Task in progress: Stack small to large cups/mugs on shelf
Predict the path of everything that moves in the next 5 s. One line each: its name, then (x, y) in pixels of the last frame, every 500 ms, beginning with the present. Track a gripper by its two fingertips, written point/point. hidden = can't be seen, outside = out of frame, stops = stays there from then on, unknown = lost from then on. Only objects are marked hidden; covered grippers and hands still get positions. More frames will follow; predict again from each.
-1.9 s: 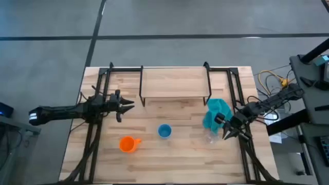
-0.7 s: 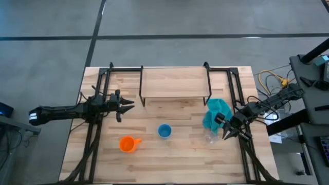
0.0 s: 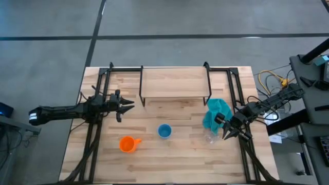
robot's left gripper: (135, 103)/(135, 107) (135, 103)/(135, 107) (135, 103)/(135, 107) (134, 99)/(134, 102) (132, 100)/(132, 104) (143, 93)/(142, 96) (157, 89)/(157, 93) (154, 84)/(154, 88) (152, 85)/(151, 89) (148, 84)/(148, 88) (145, 84)/(145, 88)
robot's right gripper: (224, 139)/(223, 138) (222, 137)/(221, 137) (222, 137)/(221, 136) (214, 106)/(214, 105) (213, 105)/(213, 104) (196, 114)/(196, 113) (212, 114)/(212, 113) (212, 125)/(212, 124) (210, 132)/(210, 131) (212, 132)/(212, 131) (210, 130)/(210, 129)

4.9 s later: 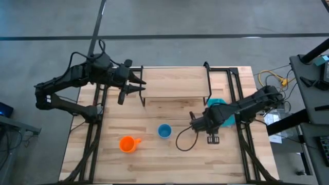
robot's left gripper: (146, 83)/(145, 88) (143, 84)/(142, 89) (140, 83)/(139, 88) (137, 83)/(136, 88) (136, 82)/(136, 87) (140, 83)/(139, 87) (142, 83)/(141, 87) (126, 79)/(124, 83) (114, 78)/(112, 83) (104, 78)/(102, 83) (100, 77)/(98, 82)
robot's right gripper: (210, 130)/(210, 130) (210, 131)/(210, 131) (209, 133)/(209, 132) (208, 132)/(208, 132) (207, 132)/(207, 132) (197, 133)/(197, 132) (198, 135)/(198, 134) (196, 134)/(196, 133) (189, 141)/(189, 140) stops

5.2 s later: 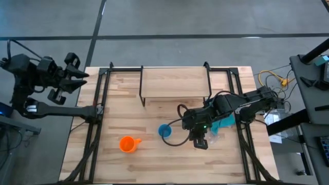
robot's right gripper: (190, 140)/(190, 139) (191, 139)/(191, 139) (189, 139)/(189, 138) (189, 139)/(189, 138) (189, 139)/(189, 139) (189, 139)/(189, 139) (188, 140)/(188, 139) (188, 140)/(188, 137) (189, 143)/(188, 135) (188, 143)/(187, 135) (201, 143)/(200, 135)

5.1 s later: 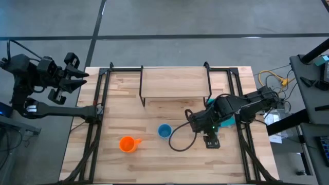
clear plastic cup: (211, 137) (211, 137) (211, 137) (211, 137) (211, 137) (211, 137) (211, 137) (208, 134) (197, 120) (190, 101) (194, 80)
robot's left gripper: (99, 77)/(98, 82) (100, 77)/(98, 82) (100, 77)/(98, 82) (100, 77)/(98, 82) (100, 77)/(98, 82) (100, 77)/(98, 82) (100, 77)/(98, 82) (100, 77)/(98, 82) (97, 73)/(96, 79) (92, 71)/(90, 77) (97, 69)/(96, 74)
robot's right gripper: (205, 142)/(204, 134) (212, 138)/(211, 131) (210, 140)/(209, 132) (206, 135)/(205, 128) (208, 136)/(207, 129) (209, 135)/(208, 130) (208, 133)/(208, 133) (207, 132)/(207, 132) (198, 119)/(198, 119) (196, 92)/(196, 92) (200, 76)/(200, 76)

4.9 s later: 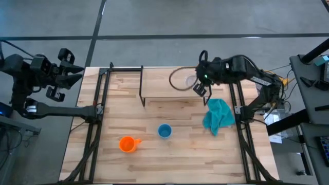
clear plastic cup: (193, 81) (199, 77) (200, 76) (200, 76) (200, 75) hidden hidden (201, 75) hidden (201, 75) (201, 75)
robot's left gripper: (95, 70)/(94, 75) (98, 68)/(98, 73) (100, 69)/(99, 74) (100, 69)/(99, 74) (100, 69)/(100, 74) (101, 69)/(100, 74) (101, 70)/(100, 75) (100, 70)/(100, 75) (100, 70)/(99, 75) (100, 70)/(100, 75) (114, 75)/(114, 80)
robot's right gripper: (199, 77)/(199, 77) (203, 77)/(203, 77) (205, 77)/(205, 77) (202, 76)/(202, 76) (201, 76)/(202, 75) (200, 77)/(201, 75) (199, 75)/(200, 73) (202, 69)/(202, 68) (199, 73)/(199, 72) (191, 93)/(191, 92) (181, 112)/(181, 110)

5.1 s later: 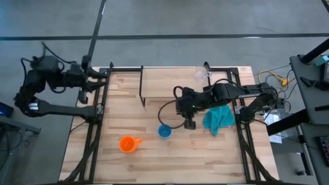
orange mug: (129, 144) (129, 144) (129, 144) (129, 144) (129, 144) (129, 144) (129, 145) (131, 147) (141, 125) (153, 106) (164, 92)
robot's left gripper: (118, 78)/(117, 83) (131, 96)/(130, 100) (125, 112)/(124, 115) (124, 126)/(123, 128) (130, 136)/(129, 139) (132, 138)/(131, 141) (132, 138)/(132, 141) (132, 141)/(132, 141) (139, 119)/(139, 119) (151, 99)/(151, 99) (159, 85)/(159, 85)
robot's right gripper: (177, 113)/(177, 111) (172, 113)/(172, 112) (177, 115)/(178, 113) (177, 115)/(178, 113) (176, 115)/(176, 113) (172, 115)/(172, 113) (165, 122)/(165, 120) (168, 122)/(168, 121) (171, 122)/(171, 121) (171, 122)/(171, 121) (175, 123)/(175, 121)

